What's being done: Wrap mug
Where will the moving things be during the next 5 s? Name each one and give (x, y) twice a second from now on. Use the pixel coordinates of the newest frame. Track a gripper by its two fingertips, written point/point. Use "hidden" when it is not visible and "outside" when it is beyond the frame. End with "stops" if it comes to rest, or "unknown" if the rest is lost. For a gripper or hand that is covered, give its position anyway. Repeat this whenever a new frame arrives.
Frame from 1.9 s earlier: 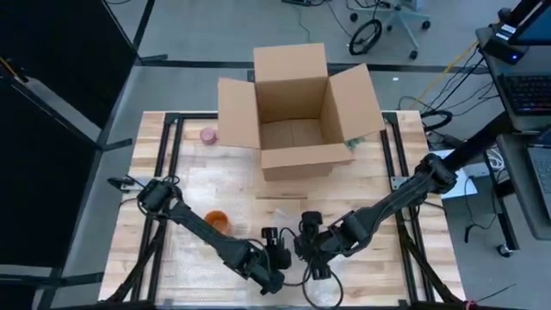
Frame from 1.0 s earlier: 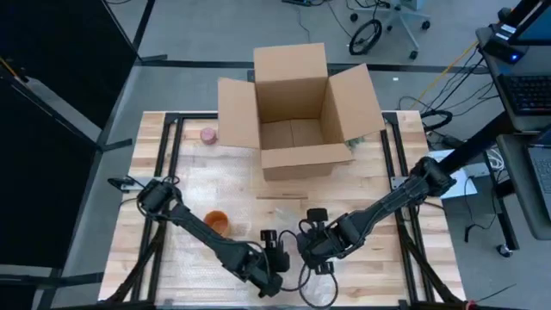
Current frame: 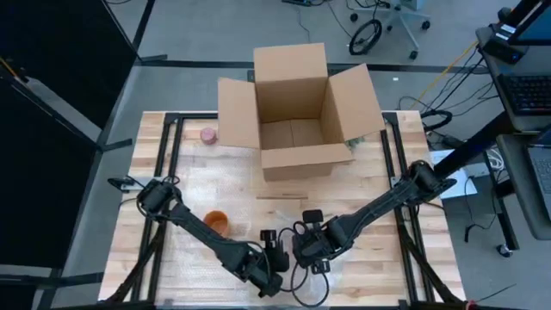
left gripper: (285, 250)/(283, 253) (285, 250)/(283, 253) (283, 249)/(282, 254) (280, 248)/(279, 256) (277, 246)/(275, 258) (273, 246)/(271, 261) (265, 253)/(263, 267) (262, 260)/(260, 274) (262, 275)/(258, 288) (259, 287)/(258, 301) (266, 284)/(271, 298)
right gripper: (298, 239)/(300, 247) (299, 237)/(300, 243) (298, 238)/(300, 244) (298, 238)/(300, 245) (298, 238)/(300, 246) (297, 240)/(298, 249) (290, 252)/(292, 263) (295, 267)/(296, 280) (315, 282)/(315, 298) (323, 287)/(323, 305) (322, 286)/(322, 304)

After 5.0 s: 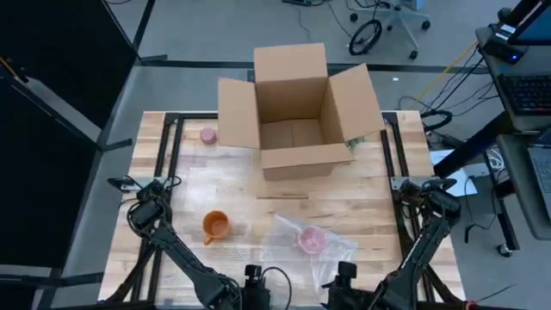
clear bubble wrap sheet: (307, 252) (307, 252) (307, 252) (307, 252) (307, 252) (311, 251) (314, 248) (315, 247) (315, 246) (314, 245) (314, 242)
left gripper: (266, 284)/(271, 298) (261, 291)/(264, 305) (263, 294)/(264, 301) (271, 300)/(272, 302) (275, 294)/(275, 297) (285, 302)/(285, 305) (301, 288)/(301, 290) (302, 283)/(302, 286) stops
right gripper: (322, 286)/(322, 304) (322, 286)/(322, 304) (323, 288)/(323, 306) (323, 288)/(323, 306) (323, 286)/(322, 304) (335, 286)/(333, 304) (339, 277)/(337, 294) (331, 265)/(327, 281) (330, 266)/(327, 282) (331, 264)/(327, 279) (335, 257)/(330, 268)

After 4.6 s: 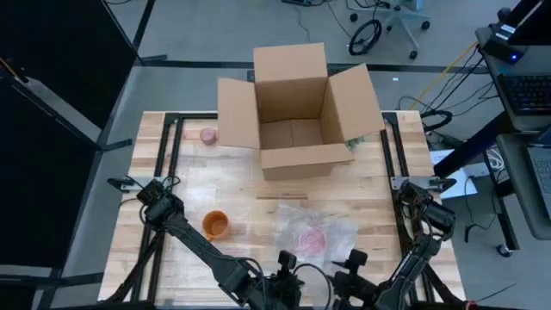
clear bubble wrap sheet: (314, 245) (313, 241) (313, 240) (312, 243) (309, 245) (308, 248) (307, 250) (306, 252) stops
left gripper: (302, 282)/(302, 284) (302, 282)/(302, 284) (302, 282)/(302, 284) (302, 282)/(302, 284) (302, 282)/(302, 284) (306, 270)/(306, 272) (310, 257)/(310, 261) (314, 245)/(314, 249) stops
right gripper: (331, 262)/(326, 276) (336, 256)/(331, 266) (334, 253)/(333, 257) (331, 263)/(331, 266) (322, 284)/(322, 288) (324, 286)/(324, 290) (327, 288)/(327, 292) (329, 290)/(329, 294) (339, 286)/(338, 294) (349, 281)/(347, 294) (339, 273)/(338, 288)

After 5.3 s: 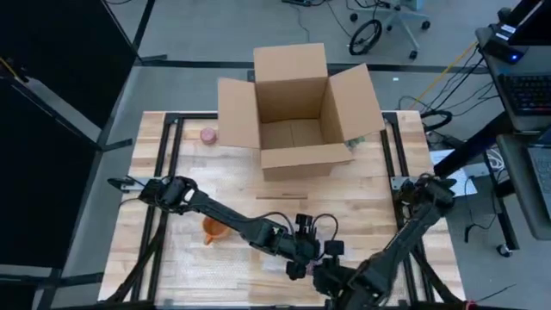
clear bubble wrap sheet: (307, 254) (306, 253) (303, 253) (300, 253) (300, 253) (298, 252) stops
left gripper: (313, 244)/(313, 247) (312, 244)/(312, 247) (304, 247)/(304, 250) (292, 249)/(290, 252) (295, 245)/(292, 251) (292, 237)/(287, 249) (291, 230)/(285, 244) (300, 227)/(294, 241) stops
right gripper: (315, 266)/(315, 279) (308, 260)/(308, 274) (304, 259)/(304, 272) (298, 254)/(298, 267) (296, 252)/(296, 265) (294, 248)/(294, 262) (291, 246)/(291, 260) (292, 250)/(291, 263) (297, 256)/(294, 268) (298, 260)/(296, 272) (300, 252)/(298, 265)

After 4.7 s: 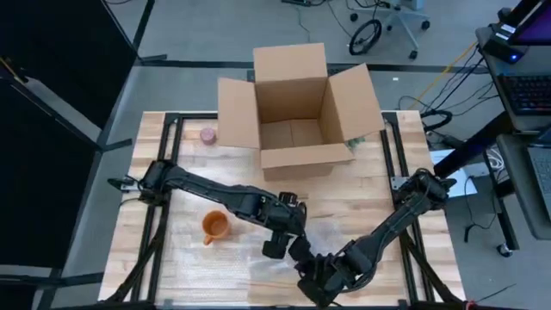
left gripper: (304, 228)/(298, 243) (298, 226)/(291, 241) (274, 225)/(268, 240) (249, 223)/(244, 239) (249, 231)/(247, 247) (256, 241)/(257, 257) (268, 238)/(268, 254) (276, 239)/(275, 256) (282, 241)/(280, 256) (283, 244)/(282, 253) (283, 246)/(282, 250)
right gripper: (299, 261)/(296, 273) (300, 246)/(299, 260) (295, 245)/(294, 259) (289, 245)/(290, 258) (284, 246)/(287, 259) (280, 247)/(283, 259) (280, 247)/(283, 260) (280, 248)/(283, 260) stops

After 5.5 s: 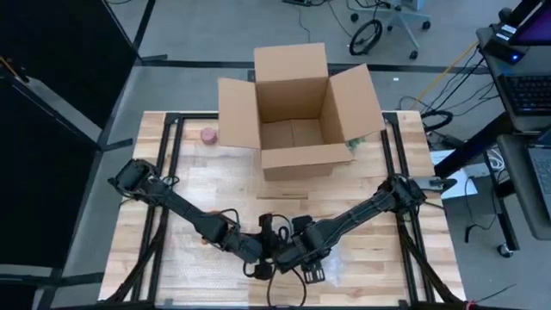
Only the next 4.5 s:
left gripper: (281, 245)/(280, 249) (282, 244)/(281, 247) (282, 243)/(281, 247) (282, 243)/(282, 246) (283, 243)/(282, 246) (283, 242)/(281, 246) (279, 240)/(276, 247) (271, 239)/(269, 247) (273, 237)/(271, 247) (268, 230)/(265, 242)
right gripper: (276, 248)/(280, 260) (279, 241)/(282, 255) (292, 235)/(294, 250) (309, 227)/(311, 243) (312, 227)/(313, 241) (304, 233)/(304, 246) (295, 234)/(297, 246) (294, 235)/(296, 245) stops

